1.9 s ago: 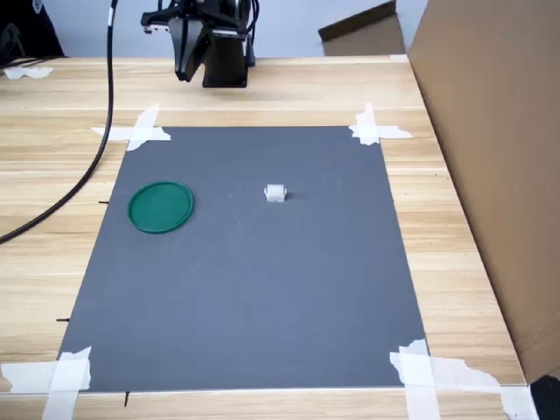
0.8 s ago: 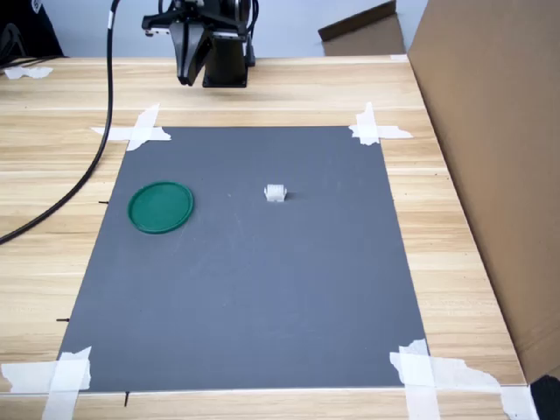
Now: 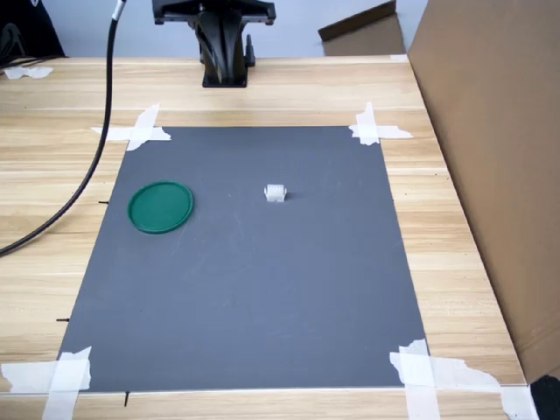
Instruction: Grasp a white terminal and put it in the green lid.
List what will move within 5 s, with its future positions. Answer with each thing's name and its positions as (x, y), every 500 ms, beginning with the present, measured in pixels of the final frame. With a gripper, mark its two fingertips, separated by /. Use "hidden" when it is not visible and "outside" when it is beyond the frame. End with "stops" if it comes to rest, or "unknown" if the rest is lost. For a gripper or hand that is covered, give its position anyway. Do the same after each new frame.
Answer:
gripper: (227, 83)/(227, 83) (251, 66)/(251, 66) (277, 51)/(277, 51) (246, 66)/(238, 73) (231, 105)/(219, 128) (259, 113)/(251, 140) (279, 125)/(278, 153) (279, 143)/(279, 169) (275, 161)/(274, 189) (279, 178)/(278, 205) (279, 179)/(275, 206)

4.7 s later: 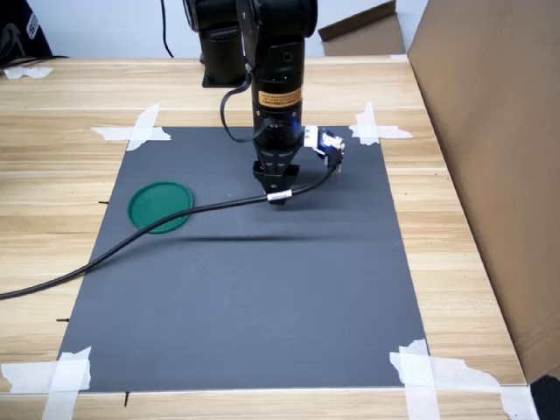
white terminal block: hidden hidden hidden hidden hidden (200, 181) (152, 178) (158, 184) (161, 191) stops
gripper: (280, 177)/(278, 204) (279, 180)/(275, 207) (277, 183)/(274, 210) (278, 191)/(276, 202) (277, 187)/(275, 193) (187, 182)/(180, 187) (155, 177)/(148, 182) (161, 183)/(151, 190) (177, 174)/(142, 195) (142, 167)/(130, 169) (110, 12)/(109, 12)

